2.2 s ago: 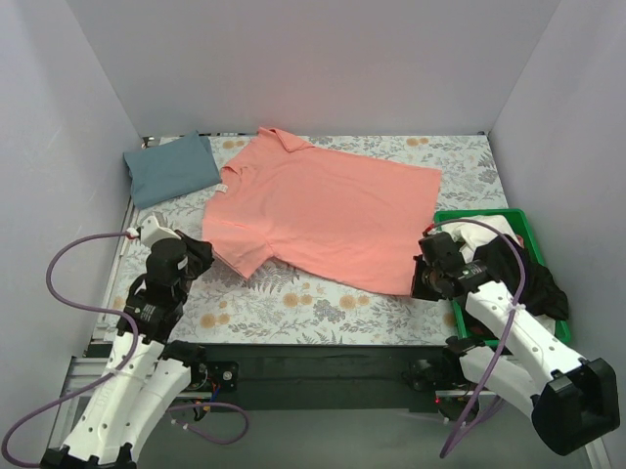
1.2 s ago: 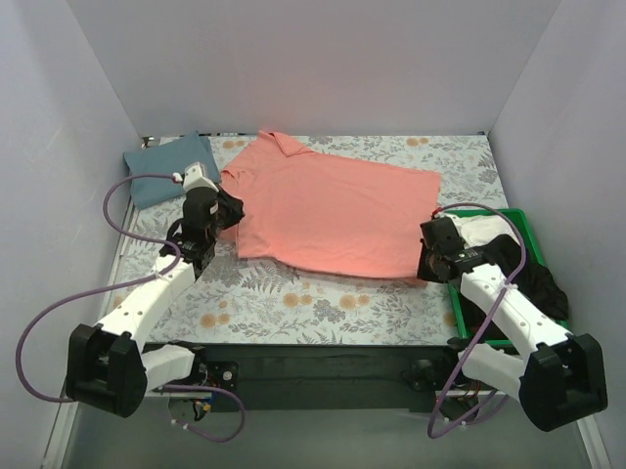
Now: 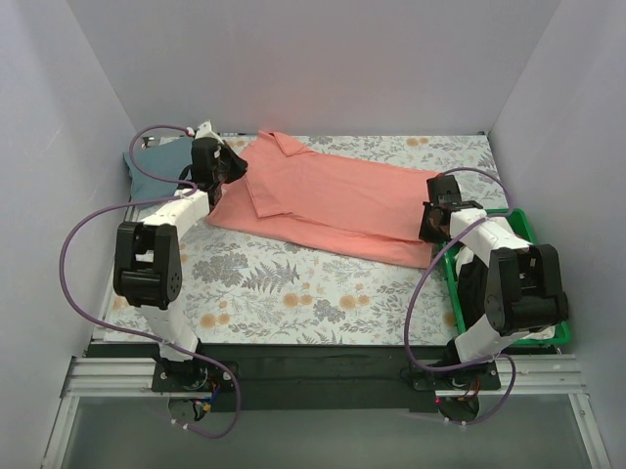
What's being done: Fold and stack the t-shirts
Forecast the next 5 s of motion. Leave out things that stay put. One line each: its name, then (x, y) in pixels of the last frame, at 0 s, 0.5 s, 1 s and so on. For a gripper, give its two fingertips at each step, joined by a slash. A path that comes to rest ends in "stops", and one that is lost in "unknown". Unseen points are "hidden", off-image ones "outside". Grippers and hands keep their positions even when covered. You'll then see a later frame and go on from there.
robot's left gripper: (245, 164)/(247, 163) (241, 163)/(243, 162) (236, 166)/(238, 165) (226, 163)/(248, 150) (217, 189)/(240, 175) (198, 215)/(216, 202) (193, 228)/(209, 216) (198, 236)/(210, 226) (200, 228)/(209, 221) (201, 223)/(208, 217) (204, 220)/(206, 218)
robot's right gripper: (428, 239)/(428, 239) (428, 234)/(428, 234) (430, 233)/(430, 233) (416, 224)/(433, 227) (369, 207)/(390, 206) (356, 226)/(375, 223) (360, 234)/(379, 232) (364, 239)/(383, 237) stops

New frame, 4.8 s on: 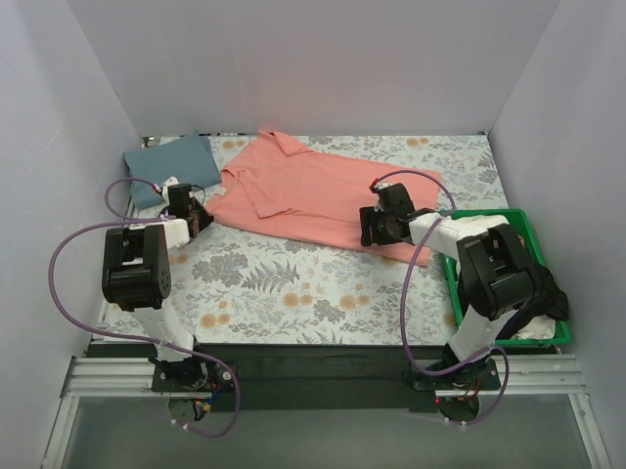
salmon pink t-shirt: (322, 199) (322, 199) (318, 200) (319, 217) (319, 230) stops
robot's left gripper: (202, 221)/(207, 217) (203, 220)/(205, 219) (200, 225)/(202, 224) (195, 244)/(197, 243) (176, 259)/(194, 242) (222, 247)/(241, 237) (253, 248)/(265, 243) (255, 255)/(267, 251) (259, 258)/(264, 256) (264, 249)/(266, 248) (279, 227)/(281, 226)
robot's right gripper: (362, 241)/(381, 239) (365, 240)/(381, 238) (368, 243)/(384, 241) (371, 262)/(387, 260) (375, 283)/(392, 282) (375, 270)/(394, 267) stops

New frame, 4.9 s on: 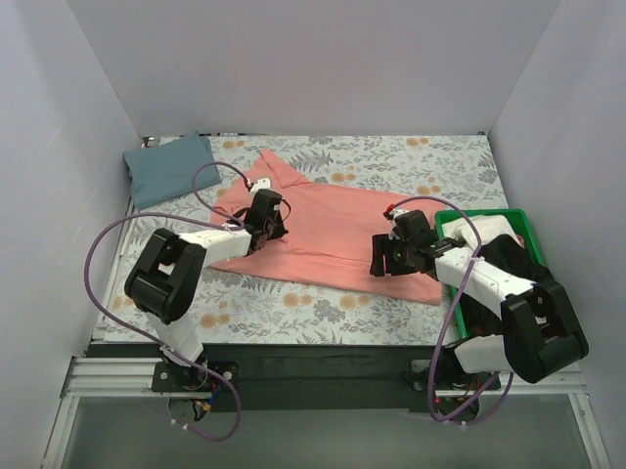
salmon pink t-shirt: (321, 233) (321, 233) (321, 233) (321, 233) (321, 233) (321, 233) (318, 236) (315, 242) (312, 247) (311, 251) (309, 253)
robot's left gripper: (279, 227)/(281, 227) (284, 223)/(286, 222) (290, 221)/(292, 221) (285, 219)/(306, 216) (286, 205)/(308, 201) (242, 220)/(265, 211) (234, 226)/(255, 215) (225, 240)/(245, 226) (227, 222)/(248, 209) (251, 224)/(272, 213) (248, 225)/(270, 215)
robot's right gripper: (371, 271)/(390, 269) (371, 270)/(390, 268) (372, 270)/(391, 268) (372, 270)/(391, 268) (373, 268)/(393, 266) (378, 260)/(399, 258) (373, 261)/(394, 259) (370, 275)/(389, 274) (376, 261)/(398, 259) (372, 261)/(393, 259) (370, 265)/(390, 264)

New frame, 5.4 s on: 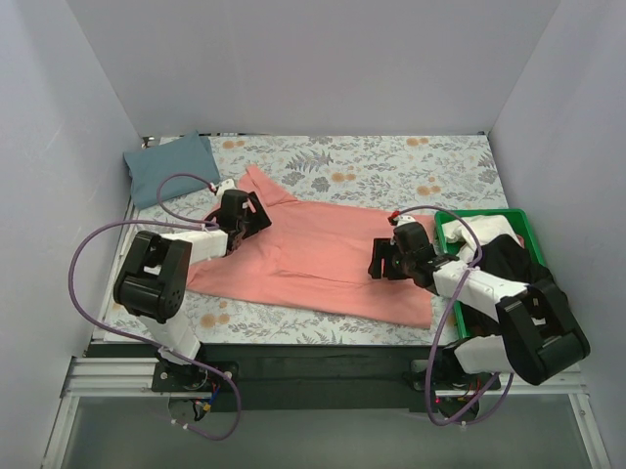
salmon pink t-shirt: (308, 254) (305, 262) (302, 265) stops
robot's left gripper: (245, 229)/(266, 218) (240, 237)/(261, 225) (235, 242)/(258, 230) (229, 246)/(252, 234) (232, 200)/(256, 189) (225, 198)/(247, 186) (225, 198)/(247, 186) (225, 198)/(247, 186) (223, 189)/(240, 180) (225, 189)/(239, 182) (226, 185)/(234, 181)
robot's right gripper: (369, 270)/(389, 270) (368, 278)/(388, 278) (365, 281)/(385, 280) (360, 281)/(381, 279) (381, 218)/(405, 218) (404, 225)/(423, 227) (408, 226)/(423, 228) (409, 222)/(421, 224) (410, 222)/(416, 222) stops

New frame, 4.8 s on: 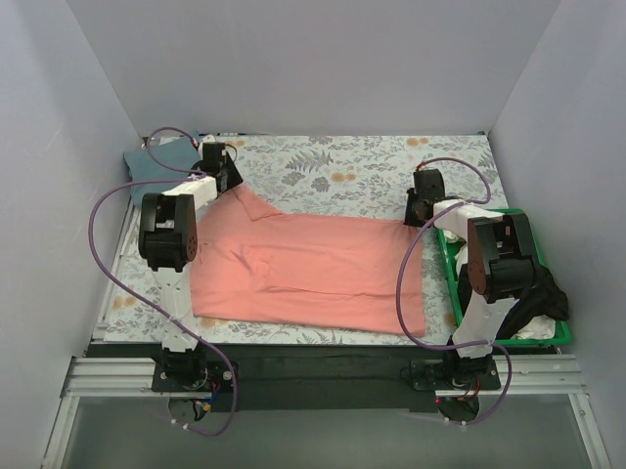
salmon pink t-shirt: (300, 267) (300, 267) (300, 266) (302, 251) (304, 236) (306, 239) (307, 246) (309, 252) stops
robot's left gripper: (225, 185)/(236, 180) (228, 184)/(231, 183) (231, 179)/(233, 178) (232, 151)/(234, 150) (232, 157)/(233, 155) (223, 166)/(225, 164) (218, 202)/(220, 201) (215, 220)/(216, 219) (212, 224)/(214, 223) (204, 235)/(213, 227) (211, 244)/(221, 235)
robot's right gripper: (409, 221)/(415, 222) (408, 221)/(414, 222) (409, 222)/(409, 222) (407, 198)/(407, 198) (408, 182)/(408, 182) (417, 198)/(417, 198) (423, 208)/(423, 208) (420, 215)/(420, 215) (424, 229)/(424, 229) (420, 246)/(429, 247) (391, 243)/(409, 242)

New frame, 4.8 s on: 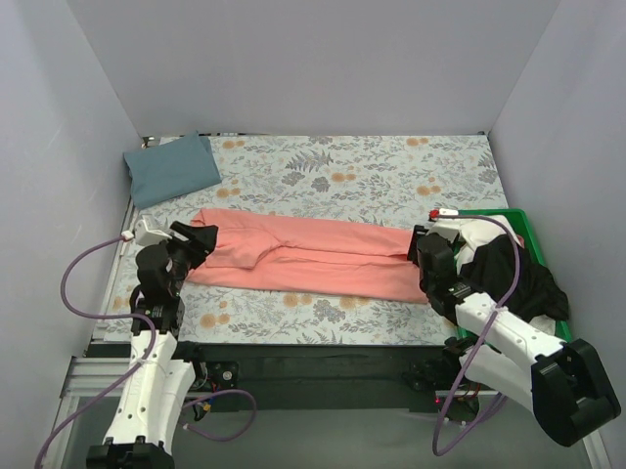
robot's left gripper: (203, 237)/(215, 226) (236, 253)/(247, 247) (260, 267)/(273, 263) (254, 254)/(267, 250) (258, 258)/(271, 254) (263, 260)/(275, 257) (258, 257)/(271, 254) (251, 253)/(262, 250) (253, 256)/(260, 255) (258, 252)/(260, 251) (262, 263)/(264, 262)
robot's right gripper: (418, 240)/(436, 242) (377, 240)/(394, 238) (378, 227)/(396, 226) (381, 223)/(400, 222) stops

